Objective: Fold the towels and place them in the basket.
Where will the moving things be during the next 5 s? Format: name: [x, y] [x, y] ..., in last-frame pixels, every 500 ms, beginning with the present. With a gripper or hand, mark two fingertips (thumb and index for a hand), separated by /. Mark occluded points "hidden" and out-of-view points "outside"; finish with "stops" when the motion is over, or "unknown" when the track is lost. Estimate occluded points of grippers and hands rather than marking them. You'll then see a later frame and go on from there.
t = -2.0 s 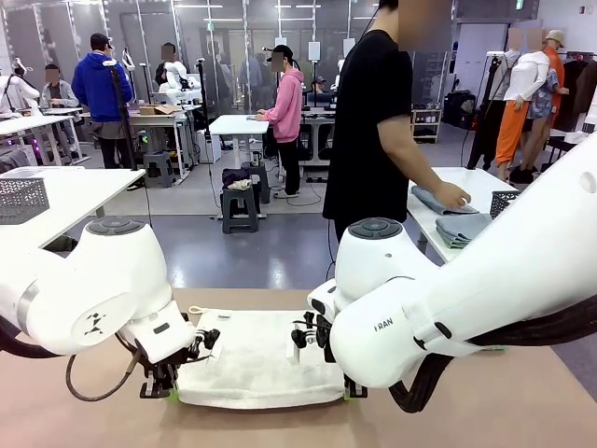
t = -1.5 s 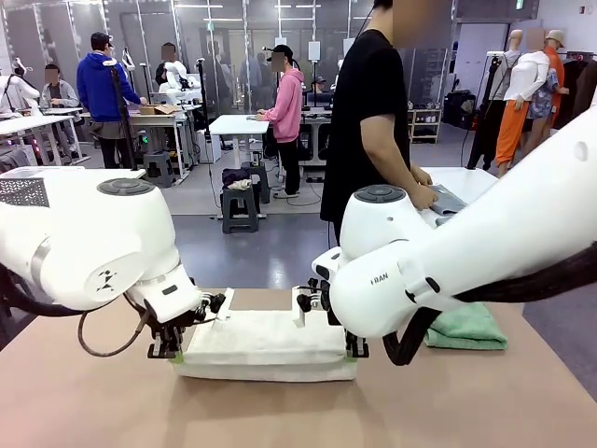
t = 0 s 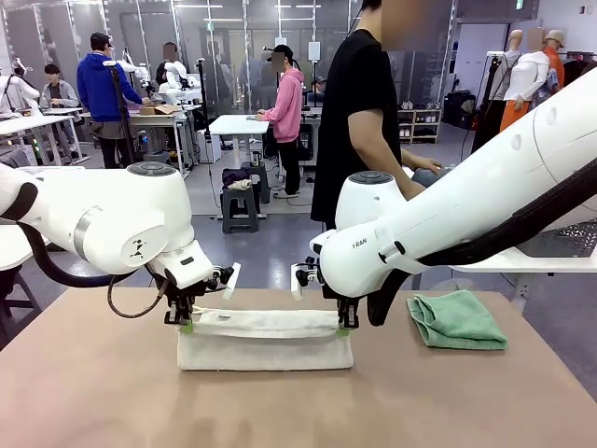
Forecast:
white towel: [266, 340] [267, 333] [269, 329] stops
blue-gray towel: [433, 181] hidden [467, 227] stops
hand on the left: [432, 194]/[433, 203] outside outside outside outside outside outside [486, 217]/[479, 224] [493, 231]/[481, 237] [494, 234]/[481, 241] outside
hand on the right: [430, 169]/[441, 172] [421, 182]/[430, 185] [428, 176]/[438, 180] outside outside outside outside outside outside outside outside
robot's left gripper: [187, 329]/[187, 328] [195, 311]/[195, 310] [205, 303]/[205, 302] [204, 303]/[204, 302] [202, 309]/[205, 300] [198, 295]/[201, 282] [179, 273]/[183, 260] [151, 282]/[157, 265] [133, 294]/[143, 272] [129, 293]/[142, 270] [128, 295]/[141, 272]
robot's right gripper: [342, 331]/[342, 333] [341, 320]/[342, 322] [341, 312]/[341, 314] [339, 312]/[339, 313] [337, 303]/[338, 313] [337, 288]/[338, 302] [349, 281]/[340, 293] [349, 283]/[340, 295] [350, 284]/[339, 295] [364, 284]/[331, 293] [360, 300]/[320, 299]

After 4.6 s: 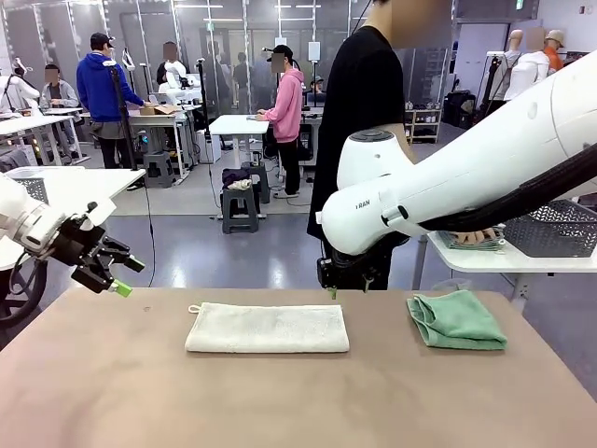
white towel: [268, 329] [268, 329] [268, 329] [268, 329] [268, 329] [268, 329] [268, 329] [268, 329] [270, 329] [281, 329] [295, 329]
dark gray plastic basket: [547, 225] [547, 225] [547, 225] [547, 225] [543, 224] hidden hidden [465, 189] [465, 189] [465, 189] hidden
hand on the left: [494, 234]/[481, 241] outside outside outside outside outside outside outside outside [480, 239]/[475, 250] [486, 236]/[481, 248]
hand on the right: outside outside outside [464, 177]/[476, 182] [465, 176]/[476, 181] [454, 174]/[465, 177] [433, 175]/[444, 176] [420, 177]/[430, 177] [423, 174]/[436, 174] [432, 173]/[444, 172] outside
robot's right gripper: [366, 288]/[329, 294] [359, 301]/[320, 299] [360, 317]/[323, 310] [361, 326]/[325, 319] [352, 326]/[317, 319] [349, 326]/[315, 319] [340, 328]/[323, 324] [339, 327]/[333, 326] [335, 327]/[334, 327] [350, 327]/[348, 327] [361, 315]/[360, 315]

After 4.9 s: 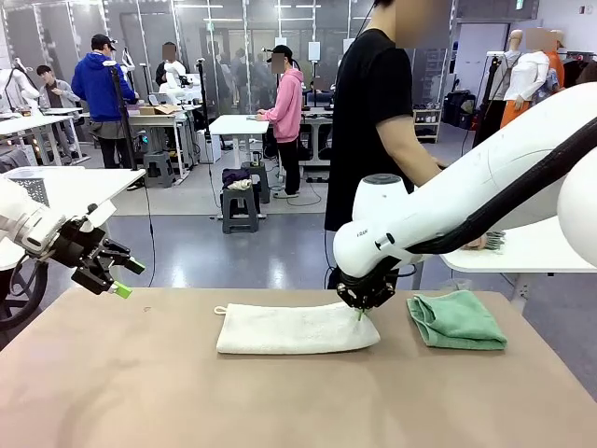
white towel: [298, 329] [284, 327] [270, 325] [263, 324] [260, 325] [258, 325] stops
blue-gray towel: [469, 230] hidden hidden hidden hidden [468, 151] [471, 161] hidden hidden hidden hidden
stack of gray and green towels: [471, 233] hidden hidden hidden hidden [476, 157] [474, 166] hidden hidden hidden hidden
hand on the left: [486, 236]/[481, 248] outside outside outside outside [488, 146]/[479, 156] [487, 157]/[479, 167] outside outside outside outside
robot's right gripper: [363, 319]/[361, 318] [335, 291]/[333, 291] [275, 293]/[273, 293] [243, 297]/[242, 297] [243, 298]/[241, 298] [237, 300]/[235, 300] [239, 304]/[221, 301] [252, 289]/[221, 283] [293, 304]/[260, 298] [305, 310]/[272, 304] [304, 311]/[272, 304]

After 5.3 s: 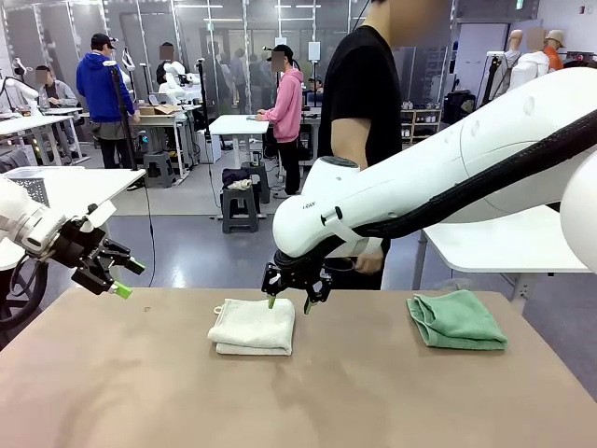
white towel: [254, 327] [254, 327] [254, 327] [254, 327] [254, 327] [254, 327] [254, 327] [254, 327] [269, 326] [342, 315] [391, 305]
hand on the left: [380, 264]/[372, 273] outside outside outside outside [276, 260]/[269, 267] [283, 255]/[276, 262] [289, 249]/[283, 258] [295, 245]/[291, 254] [303, 249]/[299, 257] [304, 251]/[301, 259]
robot's right gripper: [304, 311]/[272, 304] [304, 311]/[272, 304] [304, 324]/[272, 317] [306, 327]/[275, 319] [302, 326]/[274, 318] [289, 325]/[280, 323] [286, 326]/[284, 326] [284, 325]/[282, 325] [289, 323]/[287, 322] [348, 295]/[346, 295] [401, 264]/[399, 264]

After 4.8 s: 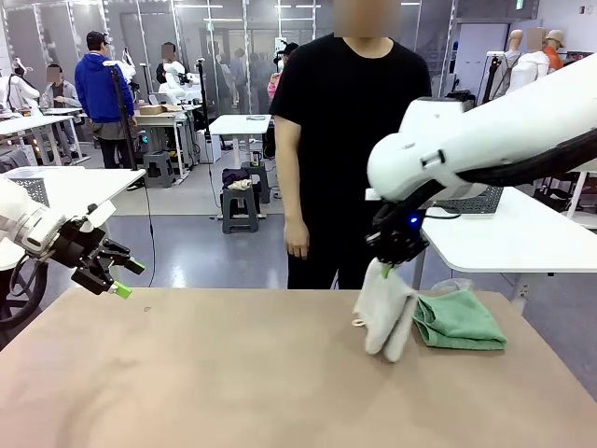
white towel: [385, 309] [400, 298] [415, 287] [428, 277] [430, 274] [430, 273] [432, 277] [442, 290] [453, 300] [455, 302] [457, 306]
hand on the left: [307, 251]/[304, 259] [299, 252]/[296, 260] [292, 252]/[289, 262] stops
robot's right gripper: [384, 277]/[382, 277] [409, 246]/[407, 246] [429, 242]/[427, 242] [430, 243]/[428, 243] [431, 243]/[429, 242] [436, 236]/[434, 236] [434, 245]/[432, 244] [453, 262]/[451, 261] [476, 285]/[474, 285] [481, 291]/[475, 289] [498, 291]/[469, 282]

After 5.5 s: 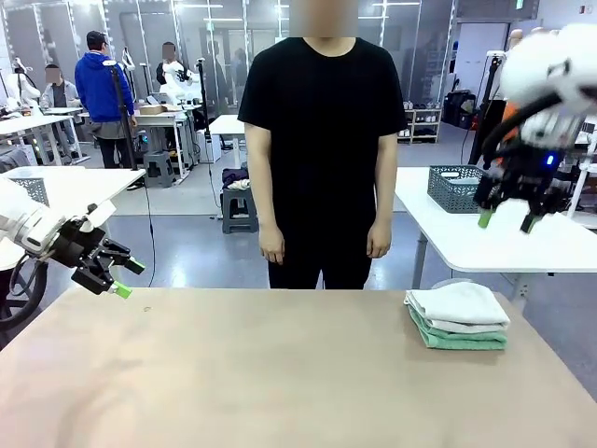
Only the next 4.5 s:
white towel: [457, 306] [457, 306] [457, 306] [457, 306] [457, 306] [452, 304] [437, 272] [439, 235] [453, 207] [467, 180]
green towel: [456, 322] [456, 322] [456, 322] [456, 322] [456, 322] [452, 322] [445, 288] [448, 249] [458, 219] [467, 190]
hand on the left: [283, 254]/[280, 264] [267, 259]/[265, 268] [263, 265]/[260, 275] [290, 269]/[287, 279] [312, 265]/[308, 276] [304, 258]/[300, 268] [279, 270]/[275, 280] [290, 272]/[289, 281] [333, 261]/[338, 267] [377, 250]/[386, 253]
hand on the right: [368, 251]/[371, 259] [354, 252]/[358, 259] [354, 256]/[358, 263] [380, 264]/[384, 272] [437, 269]/[447, 280] [469, 288]/[489, 294] [447, 259]/[462, 261] [438, 218]/[449, 221] [443, 196]/[456, 199] [448, 175]/[463, 178]
robot's right gripper: [518, 237]/[482, 231] [554, 166]/[498, 157] stops

